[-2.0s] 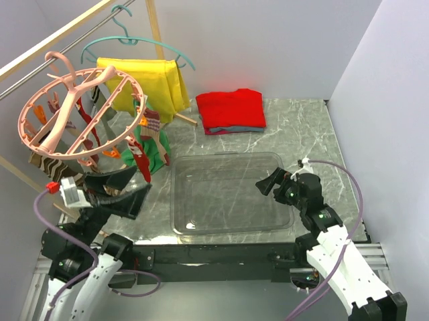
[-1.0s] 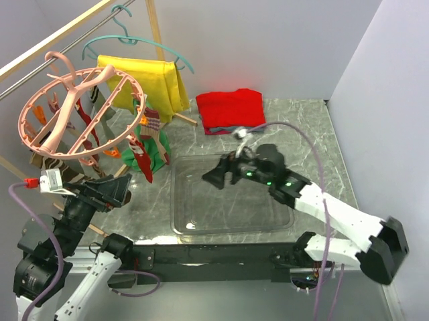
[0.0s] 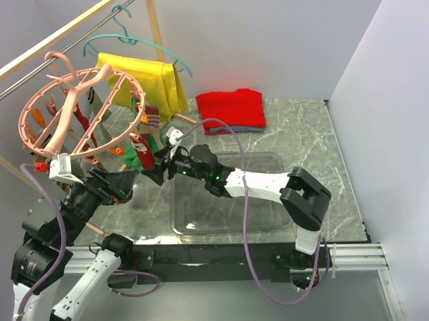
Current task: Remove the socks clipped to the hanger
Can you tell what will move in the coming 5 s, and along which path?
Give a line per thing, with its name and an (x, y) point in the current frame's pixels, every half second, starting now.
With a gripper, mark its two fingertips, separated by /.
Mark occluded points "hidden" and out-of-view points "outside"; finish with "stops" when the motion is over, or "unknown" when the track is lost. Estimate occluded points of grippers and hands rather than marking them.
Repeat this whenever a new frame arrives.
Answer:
red Santa sock: (143, 154) (143, 157) (142, 172) (143, 173) (145, 167) (145, 165) (152, 173) (175, 188) (214, 194) stops
beige and maroon sock with purple stripes: (153, 127) (152, 126) (152, 129) (151, 131) (151, 131) (152, 133) (153, 133) (153, 137) stops
brown striped sock: (113, 185) (116, 186) (116, 186) (114, 187) (110, 184) (109, 183) (108, 179) (104, 183) (108, 182) (107, 181) (104, 183)
pink round clip hanger: (81, 110) (81, 110) (81, 110) (81, 109) (80, 107) (82, 104) (84, 102) (86, 102) (91, 103) stops
robot's left gripper: (119, 173)/(136, 169) (120, 170)/(137, 164) (119, 162)/(139, 154) (116, 152)/(134, 144) (122, 150)/(137, 142) (118, 145)/(130, 137) (123, 139)/(126, 137) (127, 140)/(130, 138) stops
robot's right gripper: (142, 170)/(154, 154) (143, 165)/(147, 159) (143, 173)/(143, 173) (150, 176)/(150, 176) (155, 175)/(155, 175) (153, 175)/(153, 175) (152, 175)/(152, 175) (189, 168)/(189, 168) (218, 182)/(221, 181) (191, 176)/(210, 165) (162, 156)/(177, 141)

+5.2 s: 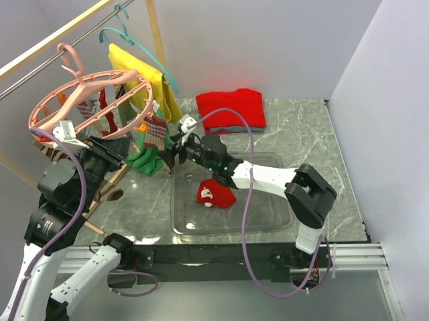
beige and maroon sock with purple stripes: (156, 138) (157, 140) (155, 149) (155, 162) (155, 167) (154, 169) (146, 180) (141, 189) (144, 182) (146, 175) (146, 171)
brown striped sock: (103, 185) (106, 183) (103, 184) (76, 177) (64, 172) (72, 173) (67, 173) (55, 172) (57, 172) (58, 172) (65, 174)
pink round clip hanger: (90, 106) (90, 107) (86, 108) (82, 108) (82, 108) (83, 108) (81, 111) stops
green cloth: (151, 146) (150, 146) (148, 146) (147, 147) (148, 149) (149, 149) (148, 153) (146, 157) (148, 154) (150, 150) (150, 151)
robot's left gripper: (127, 139)/(129, 137) (127, 138)/(130, 137) (120, 151)/(134, 145) (135, 173)/(148, 173) (129, 159)/(141, 151) (123, 151)/(135, 141) (117, 170)/(134, 169) (124, 187)/(140, 191) (107, 167)/(122, 161) (114, 159)/(129, 148) (115, 150)/(130, 138)
robot's right gripper: (156, 151)/(170, 138) (153, 139)/(156, 136) (150, 152)/(150, 152) (159, 162)/(159, 162) (161, 170)/(161, 170) (161, 167)/(161, 167) (146, 182)/(146, 182) (142, 196)/(142, 196) (147, 190)/(147, 190) (154, 175)/(154, 175) (153, 170)/(153, 170)

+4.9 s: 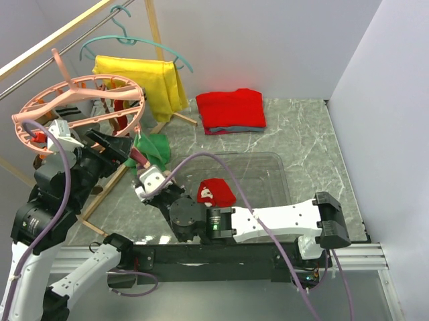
beige and maroon sock with purple stripes: (145, 171) (149, 172) (148, 175) (139, 187) (143, 186) (143, 198) (141, 203) (140, 200) (140, 197) (142, 193) (140, 183)
brown striped sock: (67, 175) (57, 170) (56, 168) (51, 172) (61, 181) (59, 187) (60, 189) (62, 188) (57, 186) (56, 186) (52, 184)
pink round clip hanger: (79, 112) (82, 110) (80, 109) (81, 112) (80, 118) (80, 122) (74, 127) (78, 125) (77, 125) (71, 123) (69, 122)
green cloth: (150, 151) (150, 151) (151, 153) (150, 158) (151, 156) (150, 161) (148, 165) (148, 164) (148, 164) (151, 164) (151, 169)
robot's left gripper: (115, 152)/(130, 139) (119, 145)/(130, 135) (122, 140)/(124, 138) (112, 151)/(128, 141) (114, 164)/(123, 158) (128, 162)/(131, 154) (121, 153)/(120, 149) (120, 148)/(120, 145) (119, 144)/(120, 141) (124, 165)/(131, 162) (131, 191)/(140, 190)
robot's right gripper: (154, 169)/(154, 169) (153, 171)/(153, 171) (153, 173)/(153, 173) (144, 190)/(144, 190) (149, 191)/(149, 191) (146, 207)/(146, 207) (144, 212)/(144, 212) (144, 211)/(144, 211) (146, 208)/(146, 208) (144, 200)/(144, 200) (139, 188)/(139, 188)

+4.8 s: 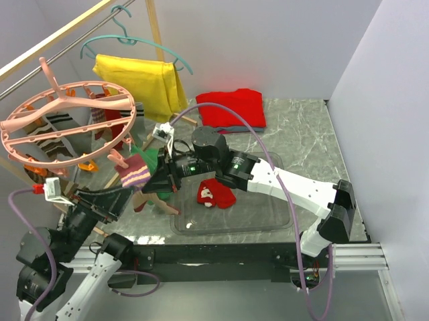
beige and maroon sock with purple stripes: (141, 183) (140, 182) (140, 181) (140, 186) (140, 190) (141, 192) (150, 205) (148, 207) (152, 208) (155, 211) (157, 210)
brown striped sock: (52, 184) (52, 183) (51, 183) (49, 183) (49, 182) (46, 182) (40, 183) (41, 186) (48, 186) (40, 182) (42, 178)
pink round clip hanger: (68, 122) (69, 122) (69, 122) (67, 122) (68, 121) (64, 121) (58, 124) (62, 124) stops
robot's left gripper: (126, 184)/(134, 185) (138, 193)/(143, 193) (146, 198)/(146, 198) (148, 201)/(148, 201) (150, 203)/(150, 203) (152, 206)/(152, 206) (153, 207)/(153, 207) (152, 209)/(152, 209) (154, 205)/(154, 205) stops
robot's right gripper: (142, 191)/(142, 191) (139, 188)/(139, 188) (130, 185)/(136, 170) (121, 168)/(129, 150) (112, 171)/(117, 151) (103, 172)/(107, 156) (99, 159)/(100, 158) (100, 171)/(107, 154) (145, 188)/(155, 166) (168, 217)/(174, 200) (158, 212)/(158, 212)

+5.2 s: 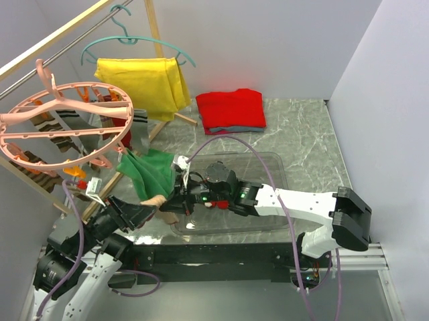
beige and maroon sock with purple stripes: (158, 209) (206, 172) (217, 177) stops
brown striped sock: (44, 177) (40, 180) (49, 186) (47, 187) (49, 184) (51, 185) (92, 183) (127, 178) (138, 170) (126, 186) (102, 189)
pink round clip hanger: (65, 124) (65, 124) (66, 124) (66, 124) (67, 124) (72, 124) (78, 118) (83, 114) (84, 116) (83, 115) (81, 117)
green cloth: (149, 173) (152, 173) (152, 173) (152, 173) (151, 170) (152, 155) (156, 145) (158, 137) (153, 137) (156, 138) (159, 139)
robot's left gripper: (152, 206)/(155, 206) (141, 206)/(150, 206) (116, 207)/(125, 210) (101, 207)/(110, 209) (101, 208)/(110, 210) (104, 207)/(114, 208) (111, 205)/(118, 212) (101, 206)/(106, 217) (88, 206)/(93, 213) (79, 210)/(87, 209) (77, 212)/(84, 211)
robot's right gripper: (160, 206)/(160, 206) (202, 169)/(202, 169) (211, 171)/(229, 163) (155, 185)/(169, 171) (141, 174)/(148, 167) (147, 136)/(148, 135) (158, 118)/(160, 118) (155, 117)/(168, 112) (167, 135)/(186, 127) (155, 182)/(169, 165) (99, 200)/(113, 177)

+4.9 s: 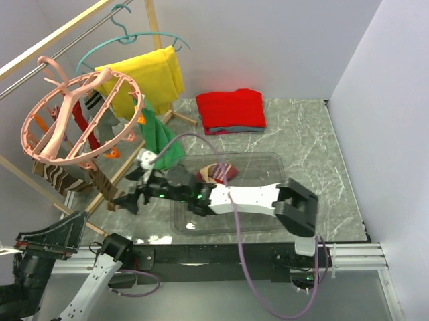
brown striped sock: (105, 190) (94, 185) (105, 191) (117, 189) (128, 185) (130, 185) (131, 186) (132, 188) (162, 184) (222, 176) (234, 169)
pink round clip hanger: (81, 116) (79, 117) (80, 115) (83, 119) (82, 116) (85, 116) (85, 116) (84, 115) (88, 112) (95, 112) (90, 110)
robot's left gripper: (77, 212)/(85, 211) (75, 213)/(82, 212) (75, 214)/(81, 212) (76, 190)/(87, 185) (91, 158)/(102, 152) (98, 162)/(109, 155) (99, 162)/(109, 154) (102, 152)/(106, 149) (105, 148)/(106, 148) (108, 147)/(115, 143) (111, 152)/(125, 151)
robot's right gripper: (113, 201)/(124, 178) (90, 197)/(107, 176) (101, 189)/(102, 187) (112, 184)/(112, 184) (125, 184)/(125, 184) (126, 185)/(127, 185) (128, 186)/(129, 186) (129, 190)/(129, 189) (163, 179)/(163, 179) (215, 161)/(226, 158) (191, 167)/(212, 158)

